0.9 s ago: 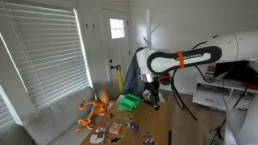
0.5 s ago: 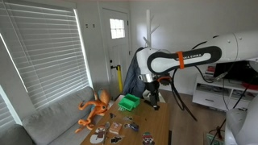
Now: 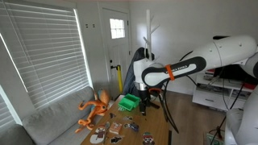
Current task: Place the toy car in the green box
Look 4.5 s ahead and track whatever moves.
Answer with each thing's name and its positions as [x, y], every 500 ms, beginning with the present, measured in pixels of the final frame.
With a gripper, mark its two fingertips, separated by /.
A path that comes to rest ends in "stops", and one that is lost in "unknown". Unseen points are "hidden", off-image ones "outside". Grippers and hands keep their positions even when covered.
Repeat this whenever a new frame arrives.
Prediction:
dark blue toy car: [134, 127] [134, 127] [134, 127] [134, 127] [136, 122] [137, 106] [138, 95] [138, 95] [135, 95] [133, 97]
gripper: [149, 107]/[145, 115] [144, 117]/[138, 126] [139, 120]/[132, 128] [137, 123]/[132, 129] [138, 121]/[135, 124] [138, 105]/[136, 108] [140, 92]/[139, 95] [139, 91]/[138, 94] [137, 95]/[135, 97] [134, 95]/[132, 97]

